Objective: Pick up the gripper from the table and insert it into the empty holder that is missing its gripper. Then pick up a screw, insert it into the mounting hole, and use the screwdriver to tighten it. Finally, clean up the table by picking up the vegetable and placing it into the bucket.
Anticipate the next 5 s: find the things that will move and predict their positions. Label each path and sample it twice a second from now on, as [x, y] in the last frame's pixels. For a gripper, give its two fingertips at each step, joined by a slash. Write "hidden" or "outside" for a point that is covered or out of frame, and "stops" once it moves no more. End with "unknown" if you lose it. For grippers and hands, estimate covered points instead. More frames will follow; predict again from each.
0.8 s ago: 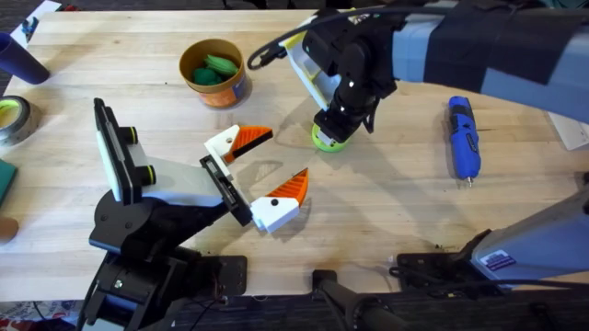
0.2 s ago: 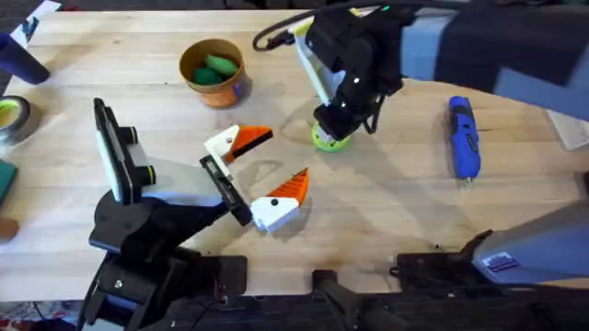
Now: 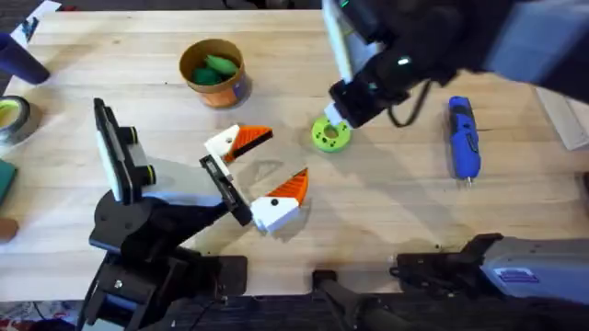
robot's right gripper: [338, 118]/[338, 118] [362, 117]/[368, 113] [329, 129]/[371, 106] [319, 137]/[342, 124] [316, 145]/[331, 135] [316, 144]/[328, 137] [316, 144]/[327, 138] [315, 143]/[326, 136] [318, 145]/[325, 140] [323, 142]/[323, 142] [327, 120]/[327, 120]

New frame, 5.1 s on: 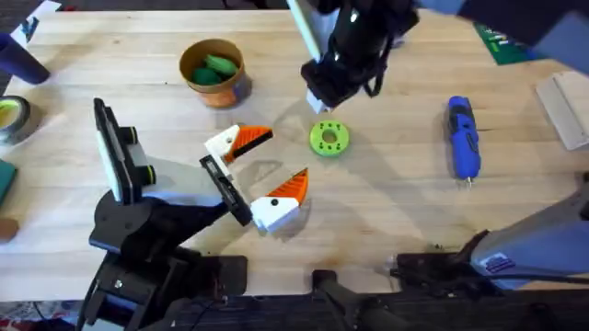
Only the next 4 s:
robot's left gripper: [275, 135]/[308, 171] [282, 140]/[312, 180] [288, 147]/[315, 191] stops
robot's right gripper: [327, 109]/[327, 109] [279, 99]/[279, 99] [251, 121]/[251, 121] [245, 113]/[245, 113] [245, 120]/[245, 120] [243, 134]/[243, 134] [242, 138]/[242, 138] [242, 142]/[242, 142] [239, 146]/[239, 146]

